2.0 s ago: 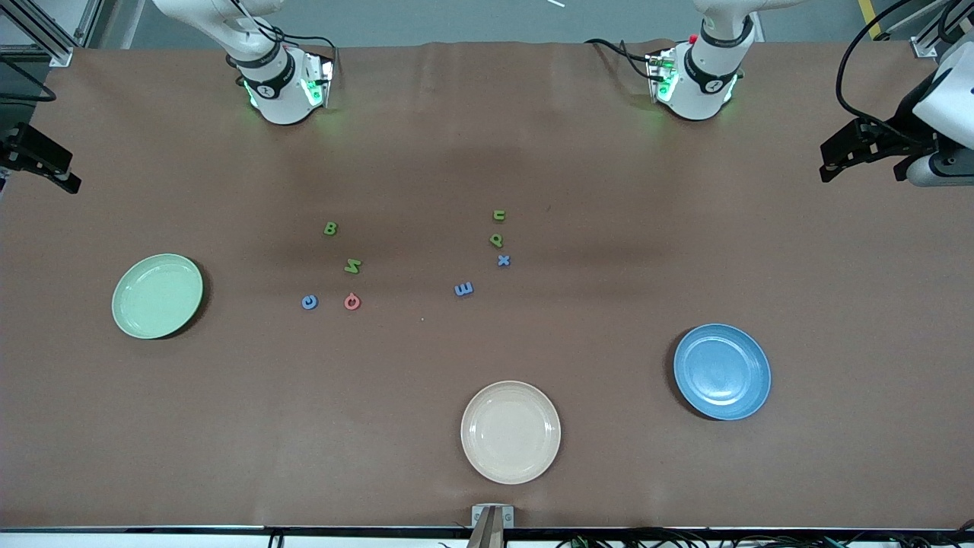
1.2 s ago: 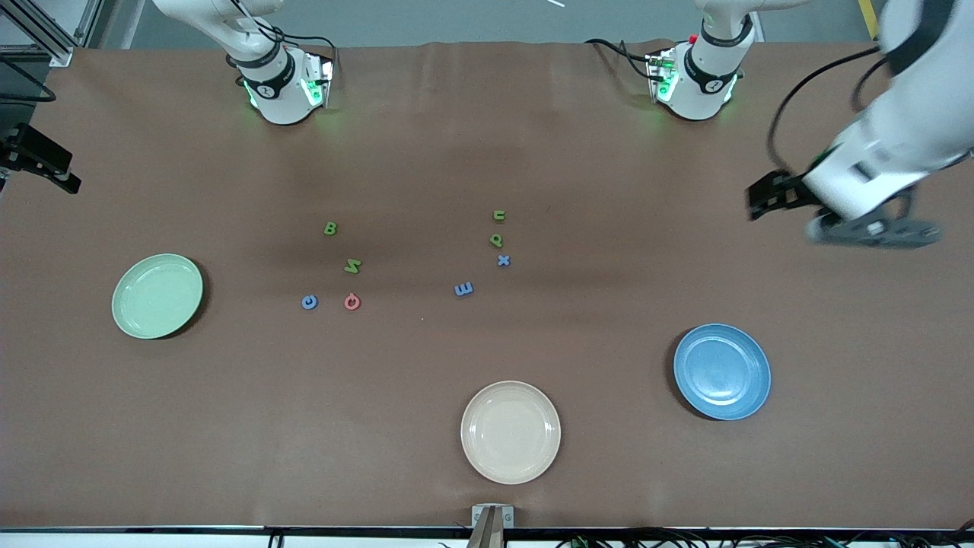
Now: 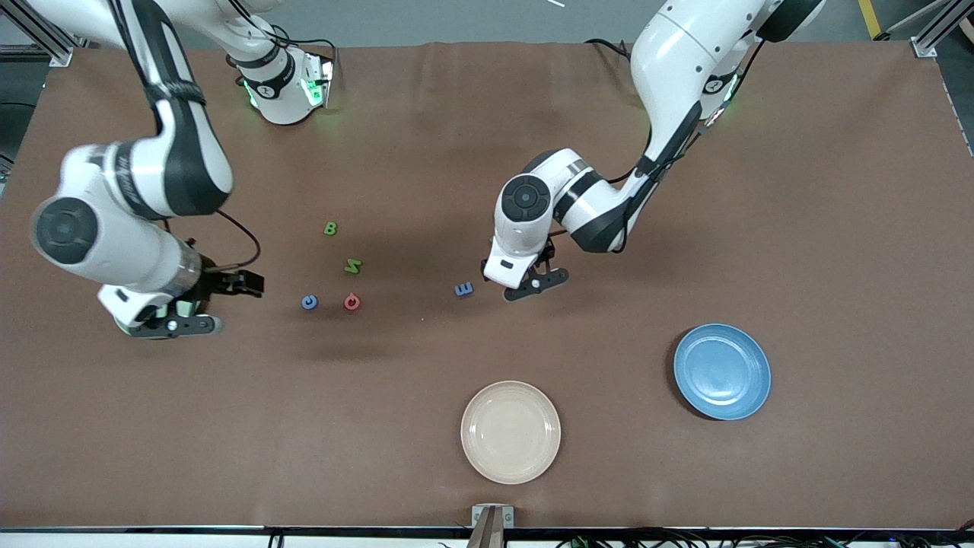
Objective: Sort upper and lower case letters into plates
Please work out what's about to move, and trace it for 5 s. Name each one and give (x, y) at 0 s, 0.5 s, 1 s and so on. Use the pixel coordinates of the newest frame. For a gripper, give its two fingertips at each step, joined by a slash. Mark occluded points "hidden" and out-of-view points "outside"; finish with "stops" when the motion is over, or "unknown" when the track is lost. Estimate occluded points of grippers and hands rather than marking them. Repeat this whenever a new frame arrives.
blue letter G: (309, 301) (309, 301) (309, 301) (309, 301) (309, 301) (309, 301) hidden (152, 283) hidden hidden hidden
robot's left gripper: (497, 278)/(534, 264) (490, 263)/(518, 254) (492, 267)/(513, 261) (498, 267)/(508, 264) (594, 335)/(605, 330) (716, 363)/(728, 360) (722, 367)/(751, 359) (595, 346)/(637, 335) (494, 316)/(532, 303) (453, 306)/(486, 292) (451, 299)/(478, 287)
robot's right gripper: (209, 295)/(257, 292) (264, 306)/(306, 305) (278, 306)/(316, 305) (286, 302)/(318, 301) (295, 302)/(318, 301) (301, 302)/(315, 302) (223, 300)/(237, 299) (144, 282)/(158, 280) (154, 283)/(169, 281) (146, 286)/(180, 281) (230, 293)/(270, 294)

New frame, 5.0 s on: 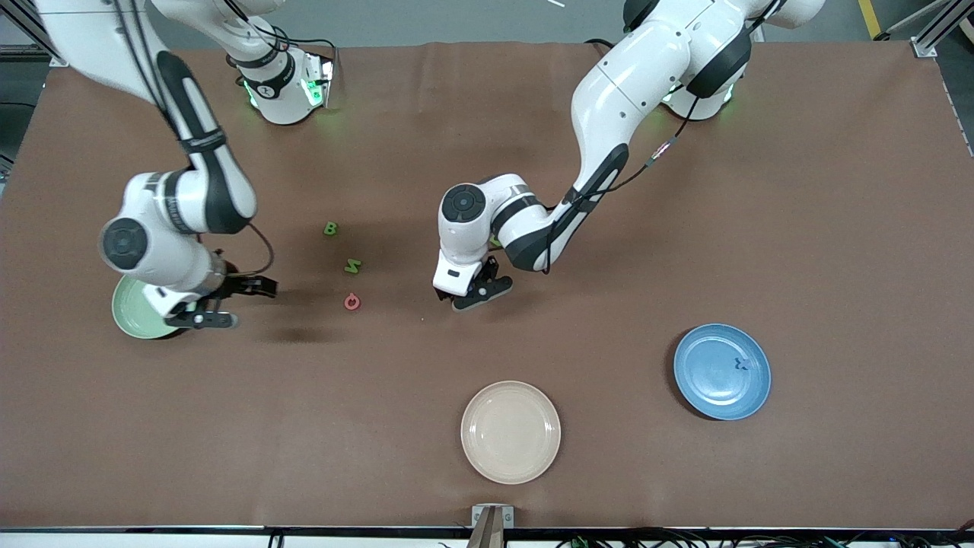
red letter Q: (352, 301) (352, 301) (352, 301) (352, 301) (352, 301) (352, 301) hidden hidden hidden (178, 298) (179, 300)
robot's left gripper: (451, 299)/(478, 287) (453, 296)/(474, 287) (460, 300)/(476, 292) (553, 352)/(569, 341) (673, 370)/(689, 361) (713, 371)/(732, 362) (658, 353)/(697, 335) (552, 296)/(583, 276) (491, 257)/(515, 239) (487, 250)/(507, 234) (488, 251)/(505, 236)
robot's right gripper: (231, 293)/(271, 294) (313, 296)/(351, 299) (334, 304)/(371, 307) (339, 301)/(365, 304) (344, 301)/(361, 302) (342, 304)/(357, 306) (241, 294)/(257, 294) (153, 285)/(169, 284) (162, 291)/(177, 289) (166, 297)/(181, 296) (154, 295)/(192, 291)

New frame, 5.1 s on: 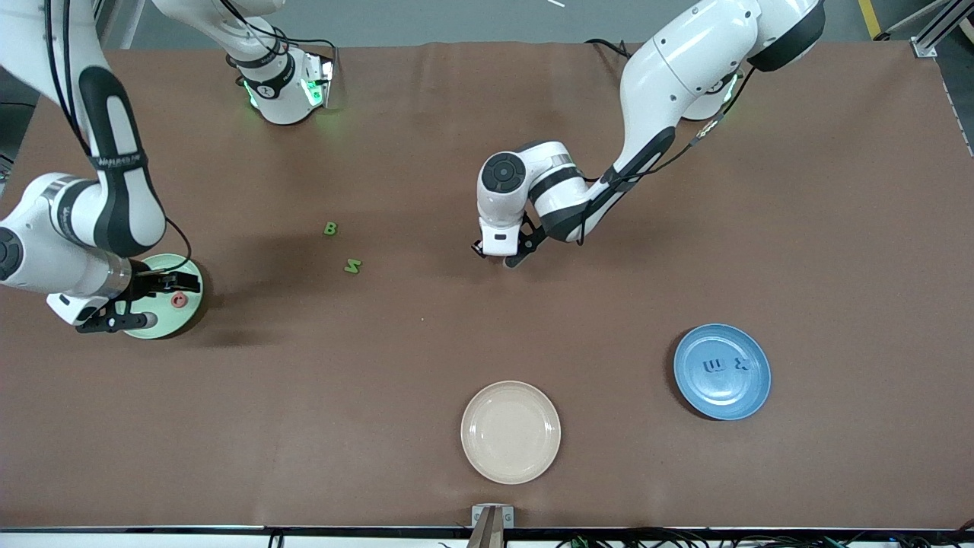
robot's left gripper: (489, 252)/(505, 237) (488, 250)/(503, 236) (490, 248)/(498, 240) (534, 309)/(542, 301) (636, 360)/(645, 353) (703, 370)/(713, 363) (698, 368)/(728, 349) (580, 292)/(618, 284) (504, 226)/(536, 229) (490, 211)/(519, 210) (489, 215)/(514, 214)
robot's right gripper: (156, 293)/(196, 288) (263, 274)/(306, 278) (313, 275)/(351, 279) (326, 263)/(362, 269) (332, 264)/(365, 270) (340, 269)/(361, 273) (344, 269)/(357, 272) (316, 274)/(330, 276) (177, 286)/(192, 284) (123, 283)/(138, 281) (135, 295)/(149, 292)

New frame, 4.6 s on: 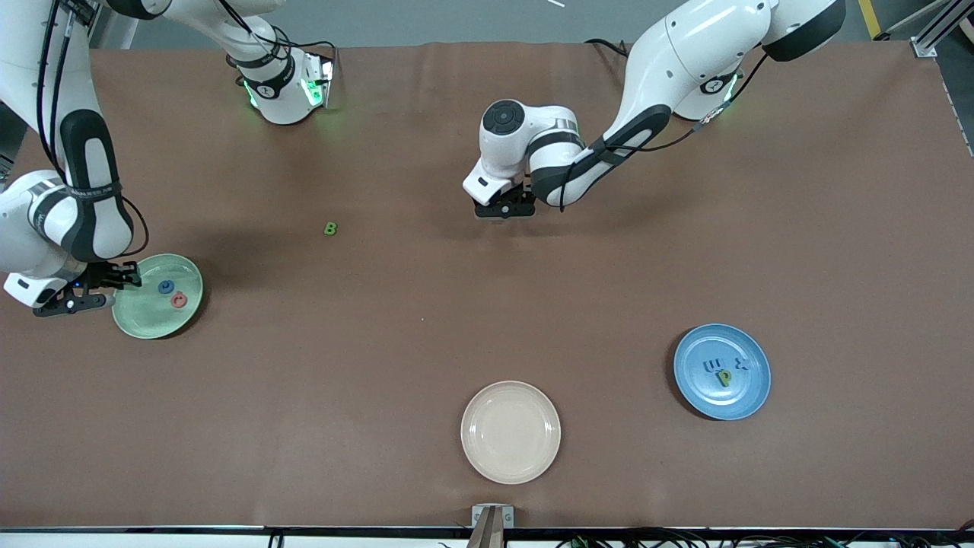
robot's left gripper: (489, 212)/(517, 211) (490, 216)/(515, 215) (492, 214)/(511, 213) (497, 222)/(507, 221) (547, 286)/(558, 282) (672, 348)/(684, 344) (752, 365)/(767, 359) (735, 374)/(779, 358) (759, 361)/(812, 353) (815, 323)/(879, 318) (821, 284)/(888, 278)
robot's right gripper: (123, 286)/(138, 283) (135, 296)/(150, 293) (139, 300)/(177, 294) (228, 270)/(266, 272) (293, 248)/(330, 254) (299, 235)/(331, 242) (317, 228)/(342, 233) (319, 228)/(339, 232) (320, 227)/(337, 231) stops

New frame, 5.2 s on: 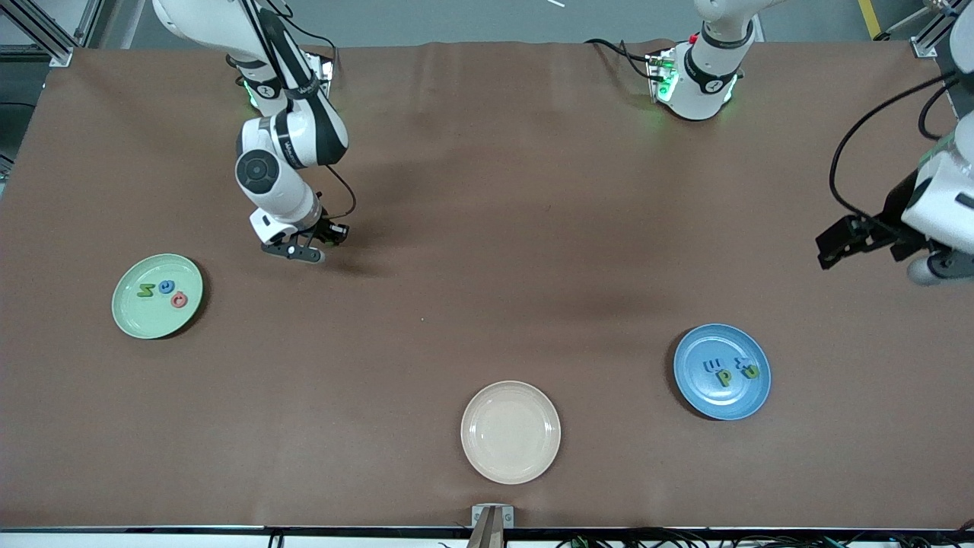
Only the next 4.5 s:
robot's left gripper: (825, 263)/(892, 254) (855, 210)/(926, 205) (853, 206)/(923, 202) (853, 208)/(923, 205) (853, 209)/(924, 206) (856, 213)/(927, 209) (869, 216)/(940, 212) (874, 216)/(944, 211) (865, 216)/(935, 212) (825, 213)/(894, 214)
robot's right gripper: (326, 240)/(336, 242) (184, 276)/(197, 274) (133, 299)/(146, 297) (138, 316)/(150, 314) (133, 318)/(161, 313) (105, 283)/(150, 283) (39, 219)/(96, 221) outside/(54, 218) stops

